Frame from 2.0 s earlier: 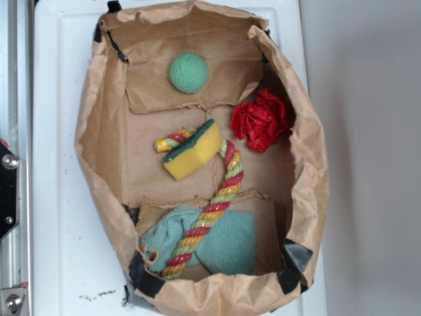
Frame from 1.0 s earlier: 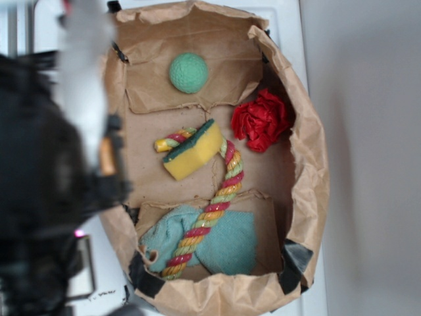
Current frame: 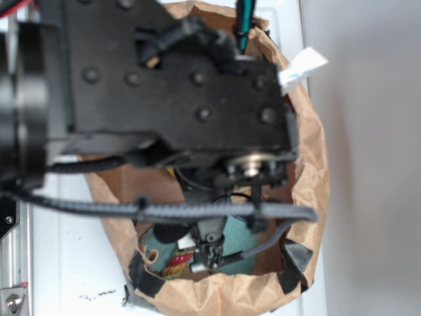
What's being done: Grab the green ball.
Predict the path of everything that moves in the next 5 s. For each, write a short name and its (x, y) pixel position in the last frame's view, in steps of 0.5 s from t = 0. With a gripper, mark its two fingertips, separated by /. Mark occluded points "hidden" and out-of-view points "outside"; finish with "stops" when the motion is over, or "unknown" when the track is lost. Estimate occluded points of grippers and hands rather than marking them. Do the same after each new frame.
black robot gripper: (187, 153)/(195, 209) (182, 155)/(195, 209) (162, 153)/(192, 197) (155, 145)/(201, 166) (164, 138)/(217, 136) (191, 140)/(246, 144) (182, 134)/(236, 138) (158, 119)/(211, 122) (149, 105)/(200, 104) (161, 93)/(207, 89) (166, 89)/(210, 85)

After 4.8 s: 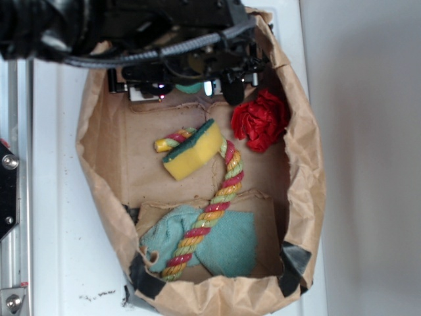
green ball: (188, 73) (189, 73) (190, 72) (190, 71) (192, 70) (198, 71) (200, 72) (196, 81) (144, 104) (127, 119) (159, 129)
black robot gripper: (162, 92)/(207, 88) (171, 86)/(215, 82) (176, 82)/(218, 79) (178, 81)/(216, 79) (181, 79)/(218, 77) (188, 80)/(216, 78) (192, 81)/(212, 79) (190, 83)/(206, 87) (133, 99)/(148, 107) (113, 111)/(128, 120) (146, 118)/(159, 130)

